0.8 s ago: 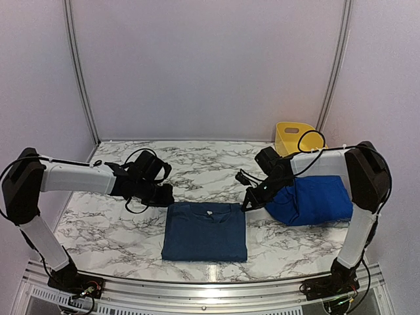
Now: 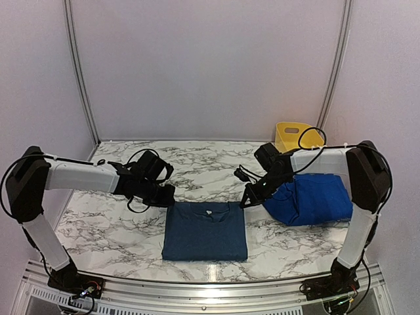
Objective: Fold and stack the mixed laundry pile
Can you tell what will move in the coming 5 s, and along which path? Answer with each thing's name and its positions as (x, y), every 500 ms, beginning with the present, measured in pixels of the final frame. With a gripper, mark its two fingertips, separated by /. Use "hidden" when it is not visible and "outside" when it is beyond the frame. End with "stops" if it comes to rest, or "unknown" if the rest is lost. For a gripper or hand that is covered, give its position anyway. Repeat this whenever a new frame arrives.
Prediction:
folded dark blue T-shirt: (205, 232) (203, 229) (201, 228) (201, 228) (201, 228) (201, 229) (202, 229) (203, 230) (217, 226) (251, 219) (269, 204)
left gripper: (173, 203)/(175, 201) (165, 203)/(167, 201) (184, 214)/(189, 208) (224, 234)/(232, 228) (231, 244)/(236, 240) (236, 245)/(240, 241) (237, 239)/(240, 235) (236, 238)/(240, 234) (224, 224)/(233, 214) (202, 223)/(214, 211) (197, 227)/(210, 216)
right gripper: (240, 205)/(241, 208) (236, 204)/(238, 207) (237, 188)/(238, 191) (246, 172)/(250, 177) (252, 203)/(261, 213) (249, 216)/(259, 232) (242, 214)/(248, 230) (240, 216)/(244, 224) (238, 206)/(237, 212) (267, 194)/(266, 200) (279, 180)/(279, 186)

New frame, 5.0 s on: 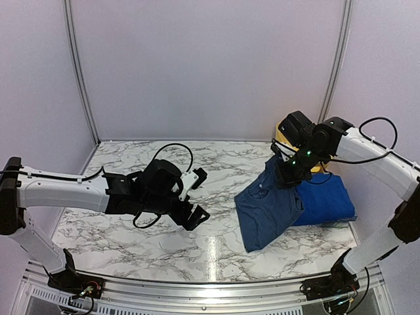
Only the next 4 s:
folded dark blue T-shirt: (268, 205) (291, 188) (307, 177) (310, 182) (315, 188) (317, 193) stops
left gripper: (197, 226)/(210, 216) (196, 228)/(209, 218) (196, 229)/(209, 219) (198, 227)/(211, 218) (199, 225)/(212, 216) (198, 220)/(211, 211) (194, 214)/(206, 204) (168, 165)/(175, 158) (129, 145)/(134, 138)
right gripper: (278, 181)/(278, 187) (296, 165)/(296, 171) (317, 152)/(317, 158) (321, 157)/(323, 163) (327, 168)/(329, 173) (330, 176)/(334, 181) (332, 165)/(337, 171) (323, 136)/(327, 142) (277, 129)/(281, 134)

